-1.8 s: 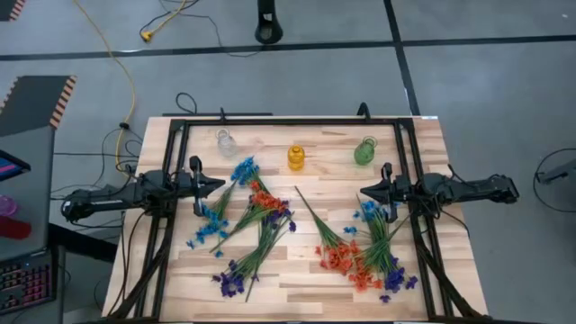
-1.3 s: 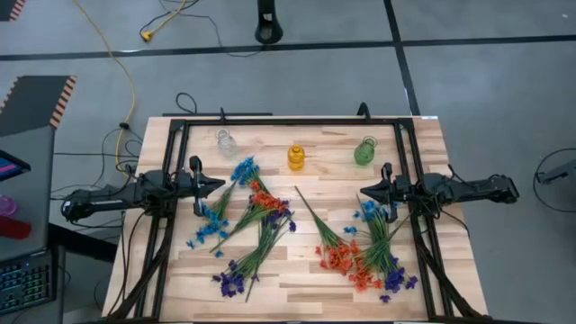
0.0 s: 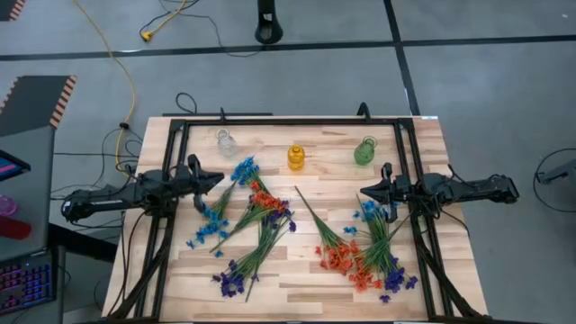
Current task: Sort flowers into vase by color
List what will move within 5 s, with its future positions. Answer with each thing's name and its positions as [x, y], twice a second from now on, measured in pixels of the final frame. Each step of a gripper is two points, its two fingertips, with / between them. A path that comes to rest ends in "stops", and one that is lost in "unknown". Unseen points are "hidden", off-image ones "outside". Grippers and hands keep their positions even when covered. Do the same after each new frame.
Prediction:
robot's left gripper: [224, 176]/[225, 177] [221, 164]/[224, 175] [238, 168]/[242, 181] [242, 196]/[247, 208] [241, 209]/[246, 221] [243, 213]/[248, 225] [246, 209]/[252, 221] [248, 209]/[254, 221] [249, 210]/[253, 219] [251, 215]/[251, 216] [252, 211]/[253, 212]

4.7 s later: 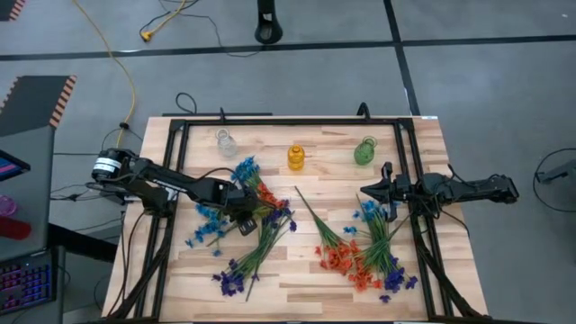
orange flower bunch: [254, 206] [253, 188] [243, 144] [226, 106] [221, 103] [219, 104] [220, 108] [220, 112] stops
robot's left gripper: [251, 216]/[251, 217] [253, 200]/[253, 201] [242, 145]/[243, 146] [226, 103]/[227, 104] [222, 99]/[222, 100] [222, 108]/[223, 108] [222, 113]/[224, 114] [216, 110]/[225, 115] [207, 118]/[220, 127] [209, 134]/[219, 143] [223, 153]/[228, 164]

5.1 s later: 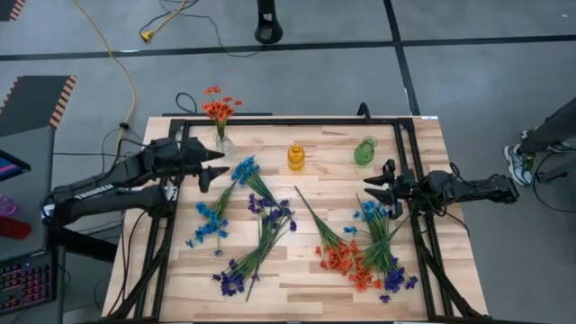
orange flower bunch: [330, 240] [330, 240] [330, 240] [330, 240] [330, 240] [330, 240] [331, 239] [333, 231] [332, 219] [322, 200] [304, 181]
robot's left gripper: [225, 156]/[229, 168] [255, 169]/[255, 185] [305, 187]/[303, 205] [325, 210]/[318, 224] [326, 221]/[319, 234] [326, 224]/[320, 237] [322, 229]/[320, 233] [321, 224]/[321, 224] [315, 215]/[315, 215] [313, 196]/[313, 196] [292, 180]/[292, 180]

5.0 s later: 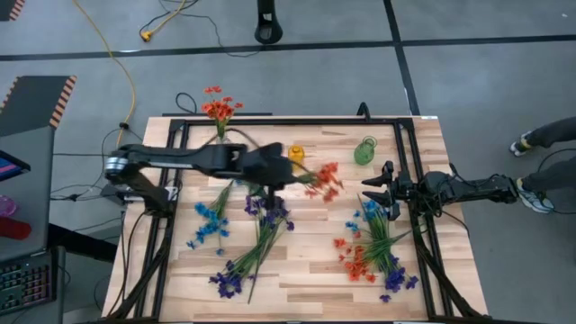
orange flower bunch: [304, 181] [252, 152] [216, 131] [211, 120] [216, 112] [221, 110] [219, 110] [216, 113] [215, 120] stops
robot's left gripper: [292, 180]/[292, 180] [248, 146]/[248, 147] [218, 128]/[218, 128] [214, 116]/[214, 116] [221, 114]/[221, 114] [226, 115]/[226, 116] [220, 112]/[222, 113] [219, 113]/[226, 117] [210, 119]/[223, 125] [206, 128]/[219, 136] [212, 138]/[223, 148]

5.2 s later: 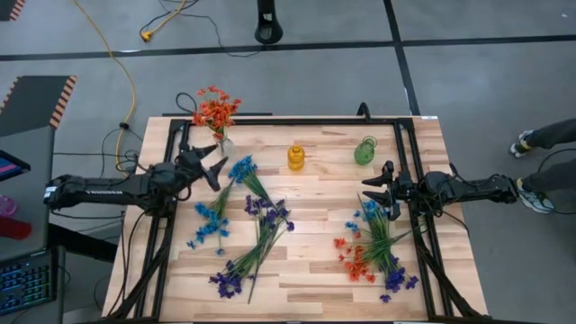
blue flower bunch: [214, 217] [214, 217] [214, 217] [214, 217] [214, 217] [214, 217] [214, 217] [215, 216] [217, 214] [217, 212] [216, 205]
robot's left gripper: [219, 146]/[228, 157] [229, 162]/[235, 172] [236, 173]/[242, 182] [243, 176]/[252, 183] [252, 191]/[263, 190] [250, 186]/[260, 182] [248, 184]/[258, 178] [248, 185]/[258, 178] [255, 186]/[263, 181] [257, 185]/[259, 184] [260, 178]/[260, 178]

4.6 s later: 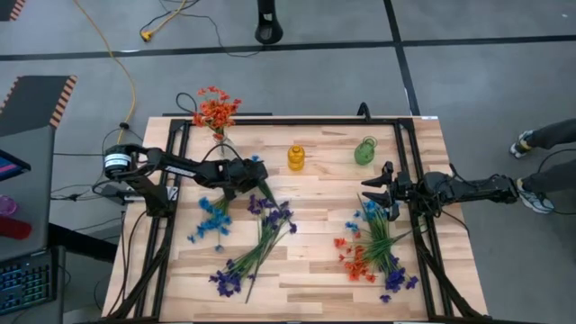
blue flower bunch: [260, 183] [261, 176] [269, 170] [278, 166] [281, 163] [283, 162] [284, 162] [285, 162] [286, 164] [289, 162] [304, 148]
blue flower bunch: [217, 212] [216, 203] [222, 199] stops
robot's left gripper: [258, 184]/[259, 184] [260, 175]/[260, 175] [268, 165]/[268, 165] [278, 165]/[278, 165] [281, 164]/[281, 164] [283, 165]/[283, 165] [284, 167]/[284, 167] [285, 168]/[285, 168] [285, 170]/[285, 170] [285, 168]/[285, 169] [281, 160]/[286, 171]
robot's right gripper: [362, 193]/[361, 183] [363, 191]/[363, 181] [367, 187]/[366, 177] [368, 186]/[366, 176] [364, 187]/[362, 172] [341, 180]/[342, 164] [312, 182]/[315, 167] [288, 183]/[291, 166] [281, 182]/[284, 168] [283, 172]/[283, 170] [299, 157]/[299, 156]

